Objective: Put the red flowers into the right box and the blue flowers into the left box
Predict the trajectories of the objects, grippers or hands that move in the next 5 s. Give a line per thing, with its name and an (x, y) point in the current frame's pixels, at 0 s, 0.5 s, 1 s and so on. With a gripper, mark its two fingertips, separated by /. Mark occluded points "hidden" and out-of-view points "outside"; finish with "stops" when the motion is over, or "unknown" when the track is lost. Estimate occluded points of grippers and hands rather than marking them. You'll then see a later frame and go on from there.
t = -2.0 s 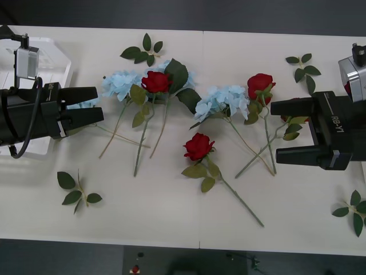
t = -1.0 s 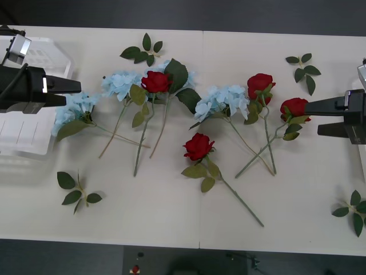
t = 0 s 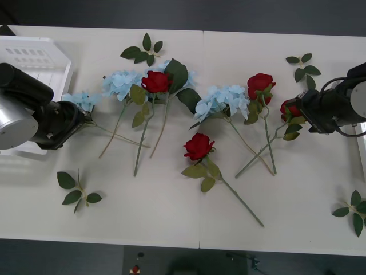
blue hydrangea: (86, 119) (86, 119) (86, 119) (88, 113) (91, 112) (82, 107) (70, 101) (53, 90) (32, 75) (11, 60) (11, 65)
robot's left gripper: (88, 119)/(63, 142) (88, 90)/(64, 114) (89, 117)/(61, 135) (90, 117)/(63, 134) (91, 118)/(65, 133) (86, 125)/(79, 128) (68, 110)/(68, 110) (36, 60)/(36, 60) outside outside outside
robot's right gripper: (289, 106)/(309, 128) (279, 113)/(300, 134) (279, 121)/(288, 130) (283, 125)/(284, 125) (350, 99)/(351, 99) outside outside outside (282, 91)/(312, 103) (249, 102)/(277, 112) (257, 104)/(284, 115)

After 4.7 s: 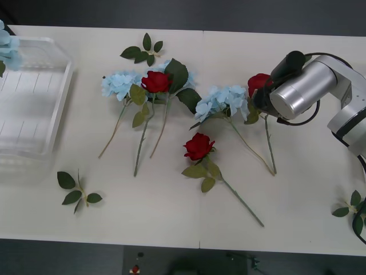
blue hydrangea: (3, 54) (17, 72) (31, 89) (32, 93) stops
blue hydrangea: (124, 99) (124, 99) (124, 99) (124, 99) (124, 99) (124, 99) (124, 99) (124, 99) (112, 87) (89, 62) hidden
red rose: (261, 108) (262, 108) (262, 108) (265, 109) (271, 100) hidden hidden hidden (365, 120) hidden hidden
red rose: (148, 106) (148, 106) (148, 106) (148, 106) (148, 106) (148, 106) (148, 106) (148, 106) (146, 107) (142, 108) (137, 109)
robot's left gripper: outside outside (46, 81)/(9, 81) (116, 116)/(88, 103) (122, 122)/(95, 112) (129, 111)/(104, 101) (128, 110)/(105, 101) (131, 117)/(118, 111) (123, 111)/(123, 111) (69, 65)/(69, 65) outside
robot's right gripper: (254, 102)/(282, 113) (254, 105)/(280, 116) (259, 108)/(270, 113) (264, 111)/(264, 111) (268, 100)/(268, 100) (315, 80)/(315, 81) outside outside (330, 106)/(356, 116) (279, 131)/(312, 129) (230, 131)/(259, 128)

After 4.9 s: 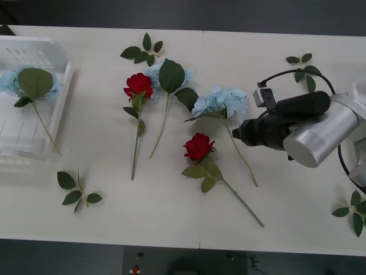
blue hydrangea: (222, 116) (223, 117) (223, 117) (228, 112) (251, 87) (253, 80) (226, 87) (209, 72) (205, 61) (196, 59) (196, 59)
robot's left gripper: outside outside outside (30, 56)/outside (108, 98)/(78, 99) (135, 97)/(107, 99) (66, 73)/(41, 70) (95, 122)/(88, 105) (161, 150)/(158, 139) (191, 134)/(182, 124) (226, 125)/(214, 118)
robot's right gripper: (235, 133)/(264, 129) (219, 128)/(246, 125) (216, 125)/(233, 123) (224, 124)/(225, 124) (232, 92)/(233, 92) (251, 104)/(251, 104) (216, 108)/(216, 108) (203, 88)/(203, 88) (198, 82)/(198, 82) (191, 80)/(191, 80) (191, 80)/(191, 80)

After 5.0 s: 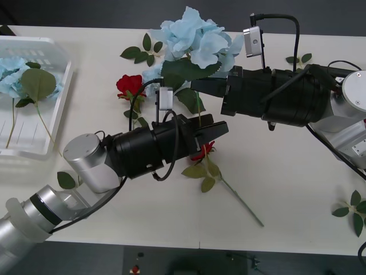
blue hydrangea: (196, 59) (162, 54) (129, 48) (74, 34) (16, 28) (10, 34) hidden (5, 64) hidden (5, 64) (5, 64)
robot's left gripper: (226, 125)/(214, 118) (226, 121)/(226, 120) (216, 113)/(216, 113) (113, 73)/(113, 73) (38, 44)/(38, 44) (4, 62)/(4, 62) outside outside (93, 95)/(65, 91) (149, 108)/(121, 102) (147, 113)/(130, 111)
robot's right gripper: (191, 80)/(191, 80) (191, 80)/(191, 80) (188, 84)/(194, 77) (186, 86)/(196, 75) (214, 101)/(221, 96) (250, 155)/(269, 140) (224, 177)/(249, 159) (208, 172)/(232, 155) (199, 166)/(223, 151) (204, 160)/(214, 153) (209, 156)/(209, 156)

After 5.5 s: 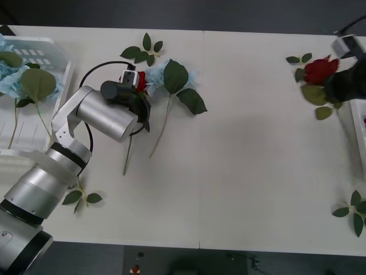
red rose: (327, 95) hidden (364, 100) (364, 100) hidden (364, 100) (364, 100) (364, 100) (364, 100) hidden hidden
red rose: (134, 107) (94, 76) (98, 59) (161, 57) (203, 48) (214, 45) (214, 45) (213, 45) (210, 46) (221, 44) hidden
robot's left gripper: (137, 108)/(137, 107) (97, 76)/(97, 76) (97, 66)/(97, 66) (161, 61)/(161, 61) (209, 45)/(209, 45) (217, 37)/(217, 37) (216, 38)/(216, 38) (214, 38)/(214, 39) (213, 38)/(210, 41) (156, 71)/(147, 70) (116, 100)/(100, 85)
robot's right gripper: (323, 92)/(323, 92) outside outside (342, 81)/outside (317, 127)/(328, 111) (246, 156)/(254, 130) (221, 138)/(231, 115) (218, 125)/(221, 118) (219, 121)/(220, 121) (223, 120)/(223, 120) (342, 100)/(343, 100)

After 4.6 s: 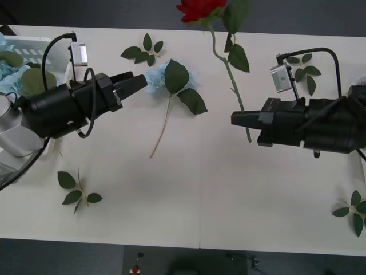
blue hydrangea: (174, 93) (174, 93) (174, 93) (174, 93) (174, 93) (176, 95) (159, 108) (147, 105) (138, 58) (105, 45) (60, 68)
robot's left gripper: (142, 80)/(131, 76) (119, 96)/(101, 85) (155, 100)/(130, 92) (171, 110)/(145, 101) (176, 111)/(155, 103) (167, 110)/(166, 110) (154, 117)/(154, 117) (135, 137)/(135, 137) (137, 81)/(136, 81) (92, 54)/(92, 54) outside
robot's right gripper: (234, 116)/(234, 116) outside outside outside outside outside outside (325, 115)/(336, 114) (278, 129)/(279, 104) (280, 124)/(277, 101) (275, 126)/(272, 103)

